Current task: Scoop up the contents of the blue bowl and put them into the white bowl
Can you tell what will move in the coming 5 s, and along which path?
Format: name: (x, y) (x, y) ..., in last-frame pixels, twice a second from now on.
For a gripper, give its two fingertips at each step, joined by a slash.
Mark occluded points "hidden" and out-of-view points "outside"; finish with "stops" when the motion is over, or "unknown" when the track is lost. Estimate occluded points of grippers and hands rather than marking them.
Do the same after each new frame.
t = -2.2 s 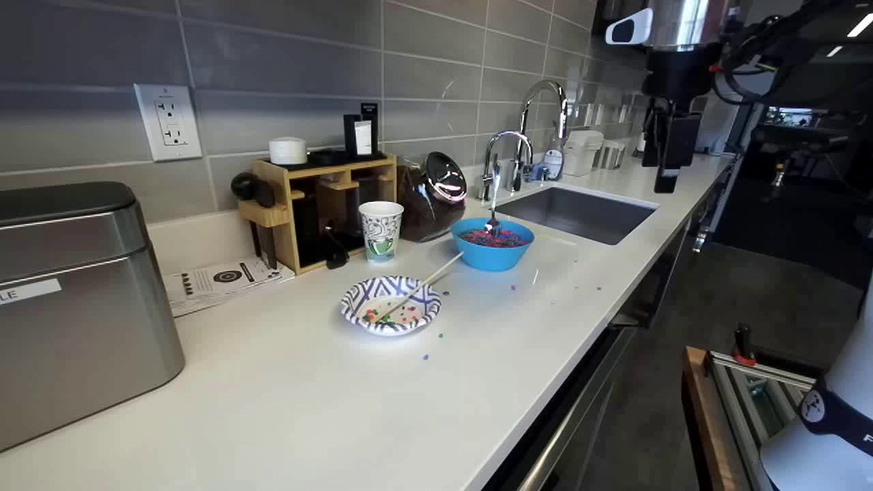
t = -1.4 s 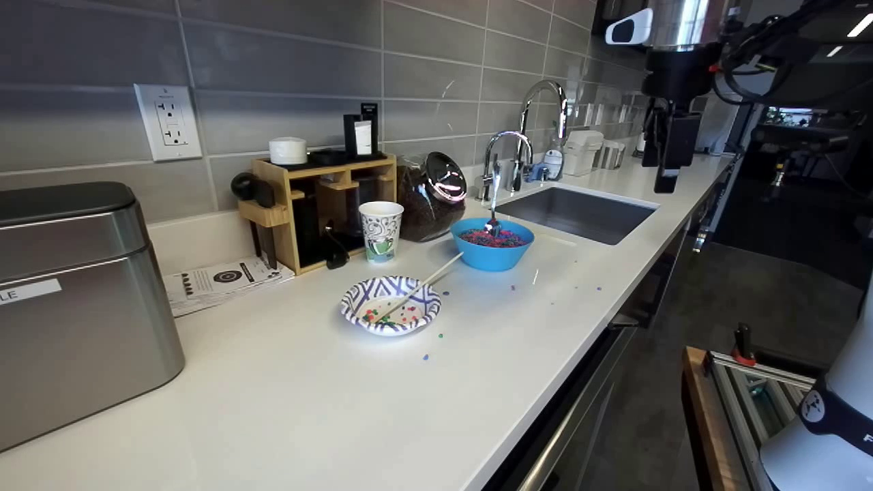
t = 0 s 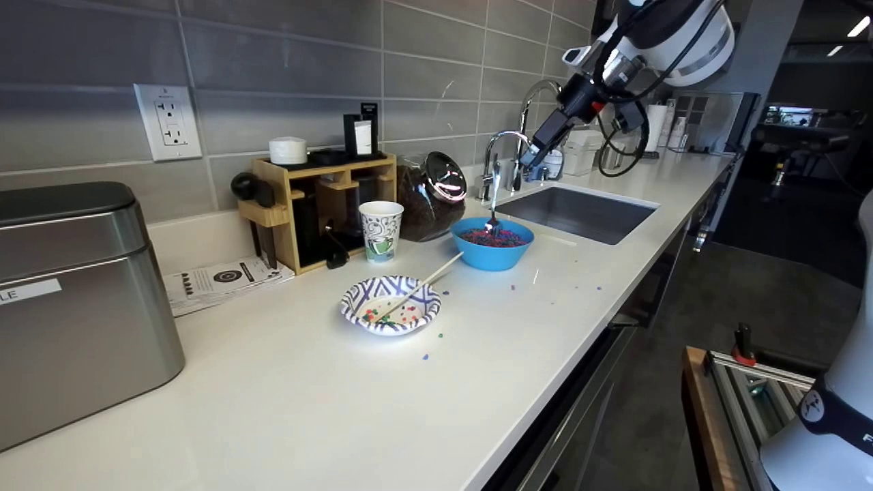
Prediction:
gripper: (531, 164)/(524, 166) (522, 187)/(511, 188) (521, 187)/(509, 186) (518, 189)/(504, 185) (513, 198)/(497, 196) (503, 207)/(489, 207) (496, 212)/(484, 213) (493, 213)/(485, 214) (489, 213)/(481, 214) (490, 207)/(481, 206) (497, 207)/(489, 206)

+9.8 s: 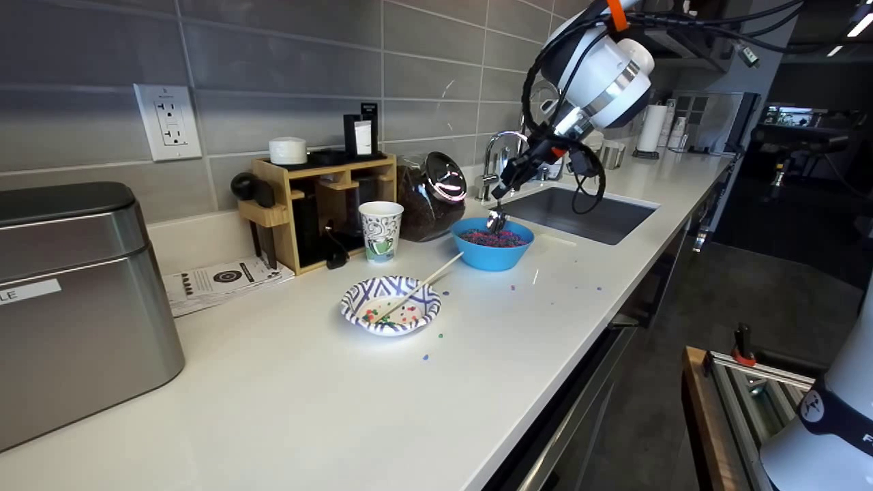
metal spoon: (499, 199) (500, 189) (504, 194) (504, 205) (503, 213) (501, 216) (503, 211) (505, 208) (503, 212) (499, 216) (498, 218)
gripper: (495, 197)/(495, 197) (497, 183)/(497, 183) (501, 188)/(501, 188) (501, 202)/(501, 202) (499, 211)/(499, 211) (497, 218)/(497, 218) (499, 211)/(499, 211) (503, 203)/(503, 203) (502, 210)/(502, 210) (496, 214)/(496, 214) (496, 216)/(496, 216)

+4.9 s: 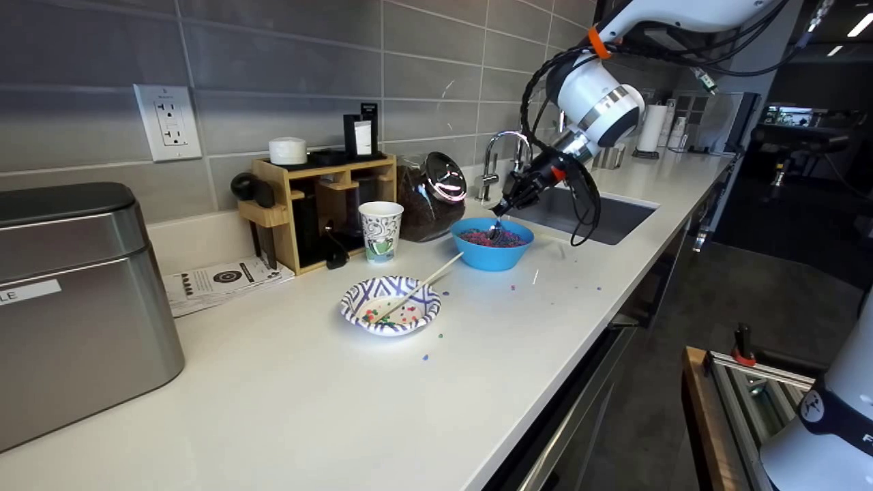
metal spoon: (498, 218) (498, 219) (496, 217) (494, 218) (493, 219) (494, 222) (496, 220) (496, 217) (496, 211) (497, 206) (497, 200)
spoonful of colorful beads: (490, 239) (490, 239) (488, 239) (486, 239) (485, 239) (486, 240) (487, 239) (488, 237) (488, 232) (490, 226) (490, 217)

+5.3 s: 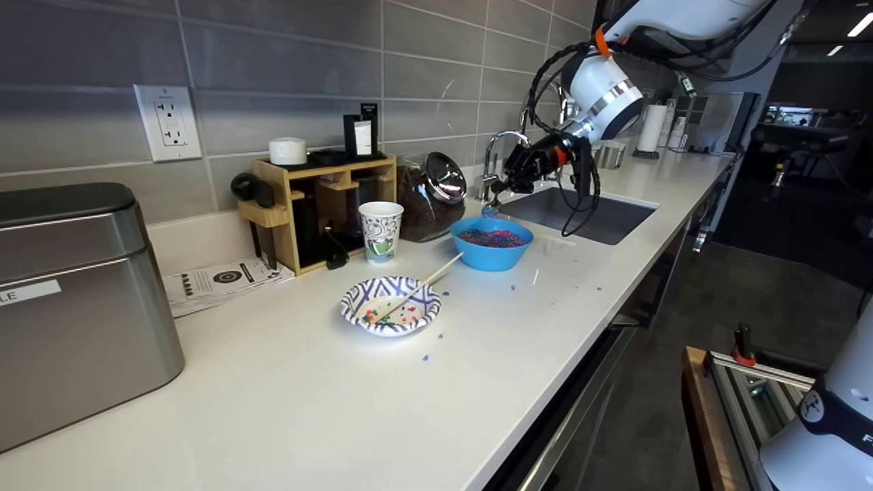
metal spoon: (495, 195) (495, 178) (498, 168) (480, 172) (468, 175) (460, 178) (454, 183) (443, 199) (431, 213) (423, 231) (417, 246)
spoonful of colorful beads: (488, 213) (489, 192) (491, 183) (471, 189) (459, 192) (450, 198) (443, 205) (431, 222) (419, 238) (410, 258) (405, 276)
gripper: (494, 193)/(494, 193) (496, 174)/(496, 173) (497, 164)/(497, 164) (479, 167)/(479, 167) (463, 171)/(463, 171) (464, 171)/(464, 170) (454, 180)/(454, 180) (442, 195)/(442, 195) (429, 210)/(429, 209) (420, 227)/(420, 227) (414, 244)/(414, 244)

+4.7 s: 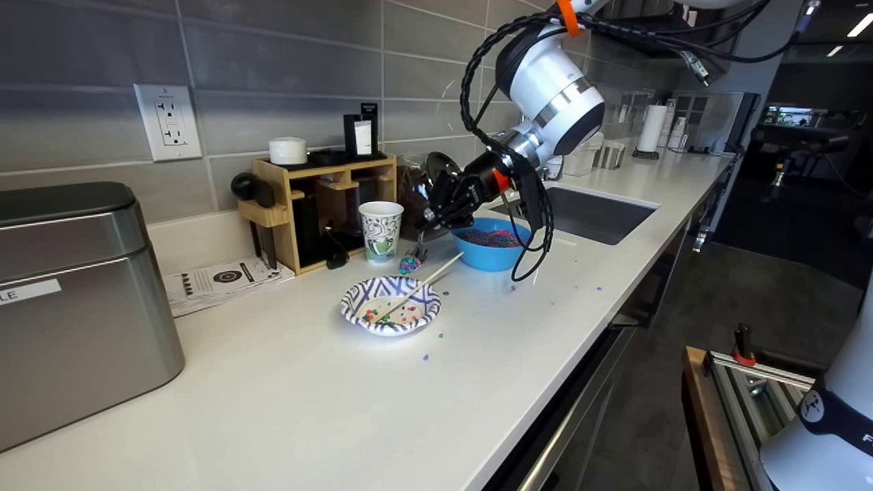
metal spoon: (420, 237) (416, 251) (409, 258) (406, 257) (405, 256) (409, 256) (412, 250) (428, 215) (463, 200) (487, 191) (488, 188)
spoonful of colorful beads: (408, 265) (403, 282) (396, 293) (390, 305) (386, 314) stops
gripper: (418, 234)/(418, 234) (413, 248)/(413, 248) (405, 256)/(405, 256) (399, 258)/(398, 258) (401, 253)/(401, 253) (405, 252)/(405, 252) (406, 246)/(406, 246) (426, 208)/(425, 208) (461, 193)/(461, 192) (490, 184)/(490, 184) (493, 180)/(493, 180)

